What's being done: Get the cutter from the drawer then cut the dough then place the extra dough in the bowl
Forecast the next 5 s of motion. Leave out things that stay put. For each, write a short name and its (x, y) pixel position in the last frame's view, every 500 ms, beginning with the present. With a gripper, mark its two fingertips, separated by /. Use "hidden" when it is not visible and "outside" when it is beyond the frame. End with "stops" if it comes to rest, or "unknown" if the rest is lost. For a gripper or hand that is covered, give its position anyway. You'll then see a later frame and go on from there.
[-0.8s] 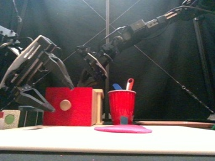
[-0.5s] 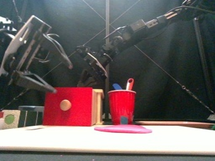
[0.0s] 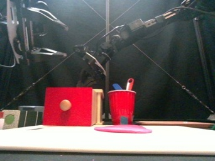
round metal cutter with handle: hidden hidden hidden hidden hidden hidden hidden hidden (71, 93) (75, 76) (90, 60)
left gripper: (67, 29)/(66, 55) (64, 20)/(70, 39) (58, 26)/(64, 42) (52, 32)/(58, 46) (45, 40)/(53, 53) (42, 41)/(51, 53) (40, 43)/(49, 56) (38, 46)/(48, 59) (37, 49)/(46, 62) (36, 52)/(46, 64) (35, 53)/(45, 66)
right gripper: (76, 89)/(79, 90) (73, 68)/(75, 70) (77, 69)/(80, 71) (79, 74)/(82, 75) (73, 86)/(77, 88) (71, 95)/(78, 96) (71, 99)/(77, 100) (70, 91)/(75, 92) (71, 82)/(73, 83) (75, 66)/(77, 66) (90, 49)/(92, 49)

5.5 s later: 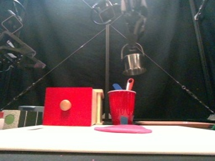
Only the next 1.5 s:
round metal cutter with handle: (133, 61) (171, 91) (184, 104) (187, 112)
left gripper: (35, 53)/(45, 66) (50, 52)/(54, 63) (60, 49)/(60, 59) (62, 49)/(61, 59)
right gripper: (131, 48)/(133, 47) (168, 78)/(170, 77) (180, 91)/(183, 90) (183, 97)/(186, 96)

